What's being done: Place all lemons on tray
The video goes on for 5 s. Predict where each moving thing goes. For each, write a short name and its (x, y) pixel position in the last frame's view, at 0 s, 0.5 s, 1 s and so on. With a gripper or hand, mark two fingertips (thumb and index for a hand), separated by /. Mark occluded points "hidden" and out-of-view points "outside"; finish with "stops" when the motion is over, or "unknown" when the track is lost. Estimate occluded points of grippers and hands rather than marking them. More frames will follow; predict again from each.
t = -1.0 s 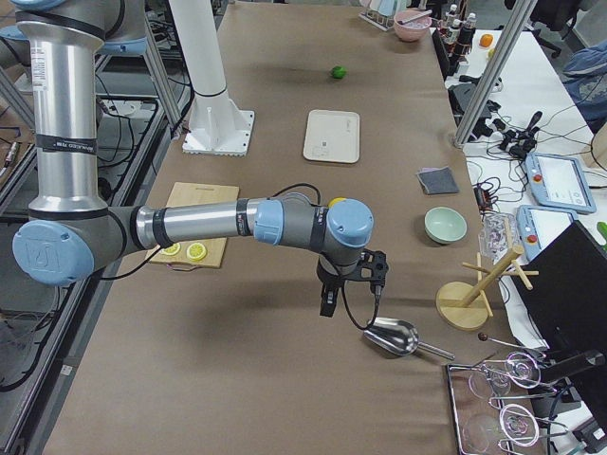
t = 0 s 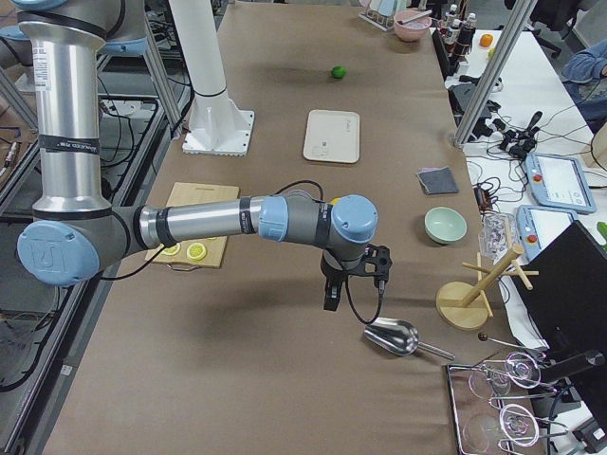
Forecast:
yellow lemon: (341, 208) hidden (341, 208) (341, 208) (341, 208) (341, 208) (341, 208) (342, 206) (345, 203) (347, 200) (354, 169)
hand on the right: (602, 75)/(605, 71) outside outside outside outside outside outside (597, 106)/(590, 115) stops
robot's left gripper: outside outside outside/(349, 1) (357, 8)/(358, 17) (359, 29)/(359, 39) (346, 49)/(347, 58) (339, 59)/(339, 69) (335, 67)/(334, 76) (333, 71)/(333, 77) (338, 70)/(337, 74) (340, 77)/(338, 80)
robot's right gripper: (332, 271)/(329, 304) (341, 252)/(341, 283) (352, 223)/(354, 250) (360, 194)/(359, 217) (355, 183)/(354, 203) (350, 188)/(351, 209) (345, 192)/(345, 212) (344, 197)/(345, 217) (344, 200)/(345, 214) (348, 195)/(350, 208) (360, 155)/(360, 168)

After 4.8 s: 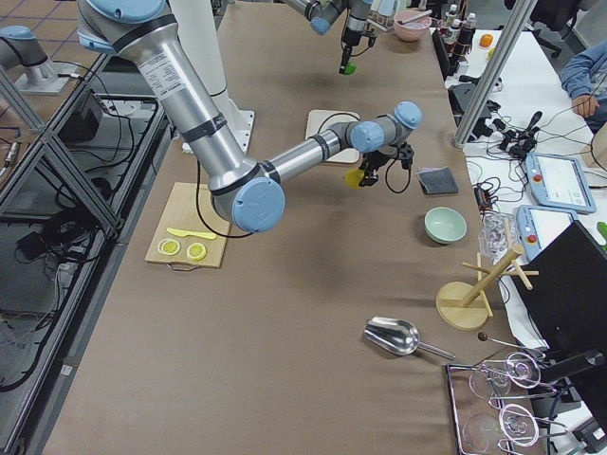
yellow lemon: (357, 178) (350, 156) (344, 136) (344, 144) (344, 148) stops
green lime: (348, 68) hidden hidden hidden hidden hidden (337, 118) stops
hand on the right: (597, 106)/(589, 116) (597, 106)/(589, 116) (597, 106)/(589, 116) (597, 106)/(589, 116) (597, 100)/(592, 108) (599, 86)/(598, 92) (600, 71)/(605, 75) outside outside outside outside
robot's left gripper: (341, 71)/(340, 74) (333, 93)/(330, 96) (331, 107)/(328, 111) (333, 111)/(330, 114) (342, 101)/(338, 108) (361, 77)/(359, 86) (374, 41)/(372, 51) (358, 7)/(356, 18) outside/(343, 5) stops
robot's right gripper: (359, 172)/(360, 186) (354, 135)/(353, 148) (347, 131)/(347, 143) (345, 139)/(346, 152) (351, 137)/(352, 155) (371, 147)/(372, 168) (348, 175)/(352, 198) (339, 216)/(347, 241) (348, 250)/(353, 277) (351, 263)/(351, 293) (349, 260)/(347, 291)

